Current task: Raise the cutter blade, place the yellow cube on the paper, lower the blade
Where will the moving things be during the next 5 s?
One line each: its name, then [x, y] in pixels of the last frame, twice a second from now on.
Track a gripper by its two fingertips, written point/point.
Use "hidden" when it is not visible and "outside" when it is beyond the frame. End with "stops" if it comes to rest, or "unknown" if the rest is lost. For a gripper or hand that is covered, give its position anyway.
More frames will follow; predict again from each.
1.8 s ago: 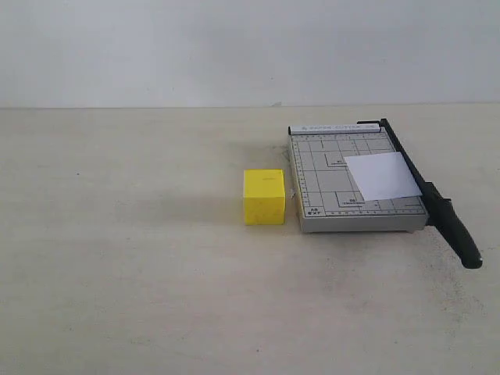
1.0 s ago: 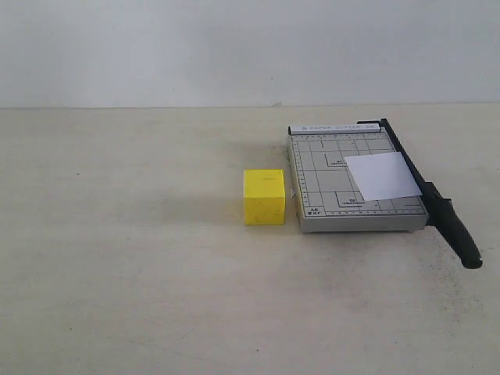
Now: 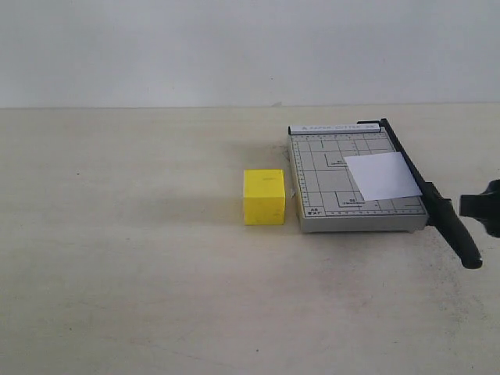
black cutter blade with handle: [437, 203] [441, 188] [445, 173] [446, 155] [448, 139] stops
left gripper: outside outside outside outside outside outside outside outside outside [55, 120]/[60, 171] [61, 95]/[64, 103]
right gripper: [464, 206]/[492, 230] [470, 206]/[493, 225] [477, 206]/[494, 220] [479, 182]/[495, 196] [472, 170]/[498, 187] outside outside outside outside outside outside

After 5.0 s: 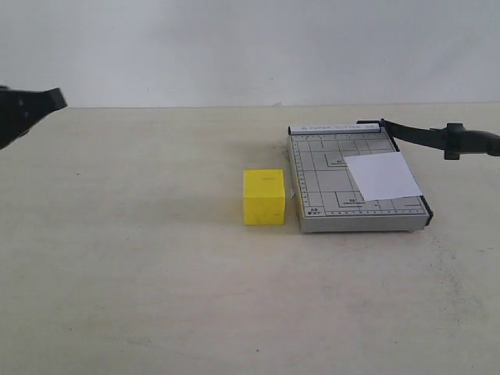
white paper sheet: [383, 176] [383, 176] [384, 175] [387, 173] [398, 175] [410, 179] [410, 176] [401, 170] stops
left gripper: [61, 95]/[64, 103] [291, 142]/[308, 177] [337, 161]/[347, 180] [375, 176]/[379, 182] [383, 176]/[388, 182] [394, 180]/[399, 186] [395, 177]/[399, 183] [387, 171]/[391, 176] [389, 162]/[395, 168] [372, 139]/[380, 147] [287, 161]/[347, 172]

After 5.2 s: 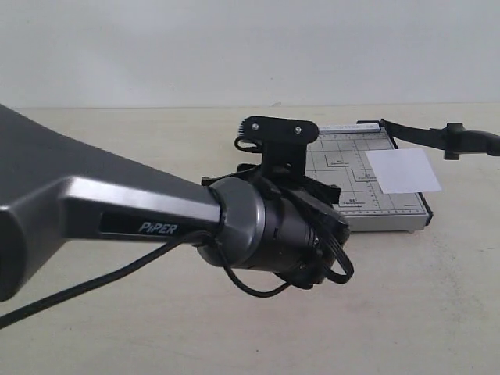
yellow cube: hidden hidden [263, 197] [238, 174] [323, 157] [376, 152] [381, 152] [383, 154] [383, 158] stops
left gripper: [238, 181]/[332, 195] [234, 184]/[314, 184] [242, 192]/[286, 192] [216, 170]/[261, 173] [309, 146]/[346, 159] [364, 138]/[398, 155] [369, 139]/[403, 155] [372, 141]/[405, 158] [372, 145]/[405, 162] [370, 143]/[409, 161] [363, 133]/[425, 155]

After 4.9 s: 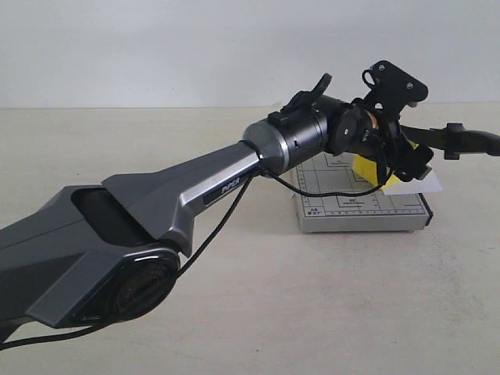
left gripper: [363, 137]/[425, 159] [363, 119]/[423, 138] [371, 90]/[427, 114] [389, 47]/[441, 64] outside [442, 34]/[495, 12] outside outside outside outside outside
right gripper: outside outside outside outside outside outside outside outside outside [481, 97]/[498, 94] [479, 119]/[498, 119]

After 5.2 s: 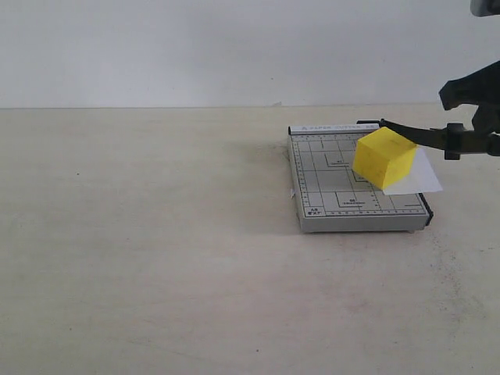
black cutter blade with handle: [448, 139] [448, 139] [448, 139] [446, 148] [439, 191] [437, 203] stops
right gripper: [478, 130]/[498, 131] [478, 142]/[497, 143] [476, 154]/[496, 153] [470, 174]/[492, 173] [456, 241]/[476, 241] [444, 270]/[473, 270] [465, 289]/[486, 291] [489, 305]/[498, 308] outside outside outside

